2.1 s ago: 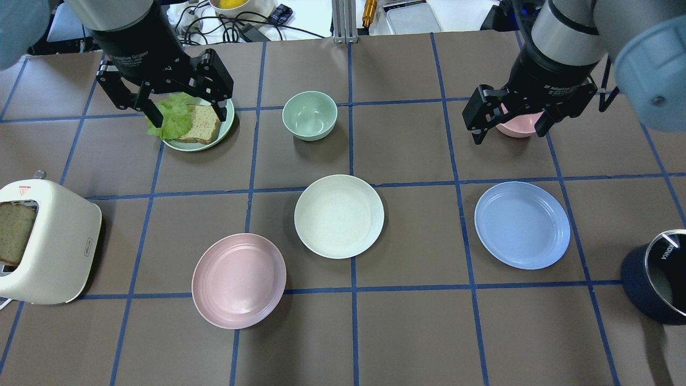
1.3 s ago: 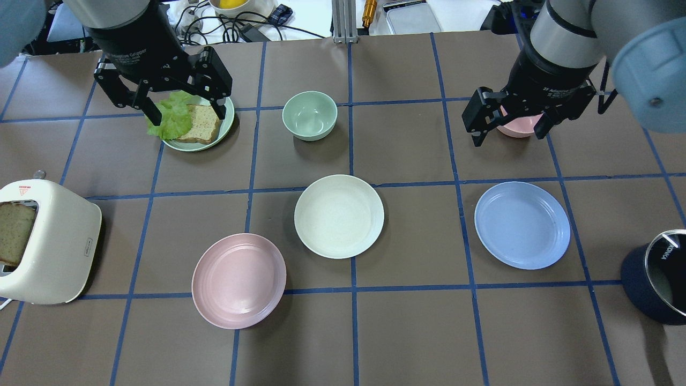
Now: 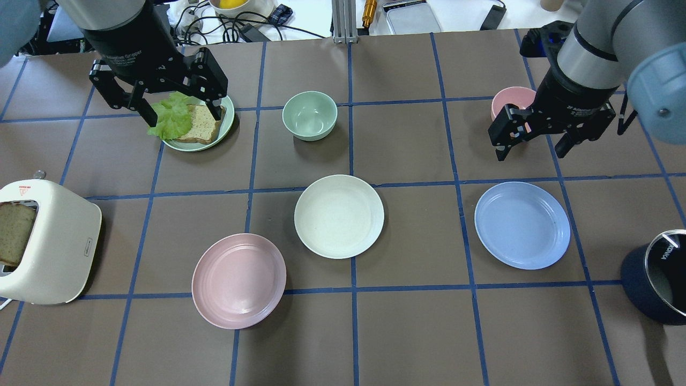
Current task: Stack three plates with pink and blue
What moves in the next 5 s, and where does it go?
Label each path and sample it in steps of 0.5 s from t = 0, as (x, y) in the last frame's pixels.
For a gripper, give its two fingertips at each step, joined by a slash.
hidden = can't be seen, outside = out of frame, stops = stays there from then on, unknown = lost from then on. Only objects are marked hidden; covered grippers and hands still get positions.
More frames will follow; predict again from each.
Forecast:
pink plate: (239, 280) (239, 280) (239, 280) (239, 280) (239, 280) (239, 280) (239, 280) (239, 280) (239, 278) (238, 265) (237, 252)
robot's left gripper: (158, 122)/(217, 116) (161, 123)/(219, 117) (161, 124)/(220, 117) (166, 130)/(224, 124) (199, 180)/(251, 175) (241, 234)/(288, 231) (263, 271)/(305, 266) (261, 274)/(298, 271) (268, 279)/(287, 278) (276, 276)/(278, 275) (280, 247)/(282, 247)
robot's right gripper: (506, 159)/(559, 159) (522, 175)/(572, 179) (531, 188)/(578, 191) (536, 191)/(583, 192) (541, 191)/(587, 191) (552, 201)/(594, 199) (554, 209)/(590, 208) (552, 218)/(581, 216) (557, 223)/(575, 222) (559, 224)/(567, 224) (563, 223)/(565, 223)

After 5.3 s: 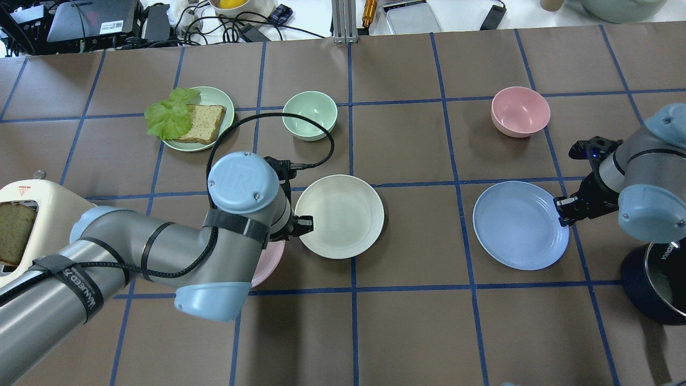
pink plate: (237, 243) (280, 228) (322, 212) (338, 211) stops
blue plate: (521, 225) (522, 225) (523, 224) (526, 224) (527, 216) (523, 215) (496, 213) (452, 205) (401, 199) (377, 200) (358, 202)
robot's left gripper: (292, 223)/(293, 223) (337, 209)/(339, 209) (373, 200)/(375, 200) (380, 197)/(381, 197) (373, 201)/(384, 201) (349, 180)/(390, 177) (314, 168)/(361, 168) (254, 162)/(307, 159) (189, 150)/(245, 139) (170, 140)/(228, 131) (170, 141)/(227, 131)
robot's right gripper: (566, 220)/(567, 220) (569, 219)/(571, 219) (570, 219)/(572, 219) (575, 216)/(577, 216) (574, 210)/(576, 210) (573, 210)/(575, 210) (549, 209)/(551, 209) (503, 202)/(505, 202) (451, 201)/(453, 202) (411, 206)/(413, 207) (398, 208)/(400, 209)

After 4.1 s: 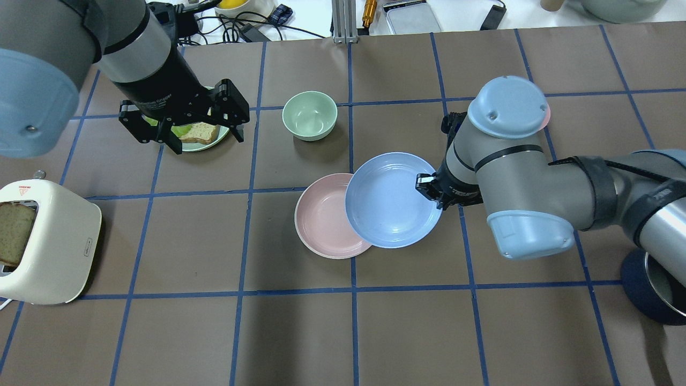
blue plate: (393, 199) (375, 201) (356, 202) (341, 202) (339, 202) (339, 204) (341, 213) stops
robot's left gripper: (184, 149)/(240, 138) (170, 140)/(228, 131) stops
robot's right gripper: (445, 202)/(447, 203) (407, 207)/(409, 208) (397, 209)/(399, 209) (389, 204)/(391, 205) (387, 202)/(389, 202) (387, 202)/(390, 203) (378, 188)/(406, 192) (418, 166)/(460, 172) (476, 159)/(527, 159) (488, 123)/(544, 121) (479, 127)/(534, 125)

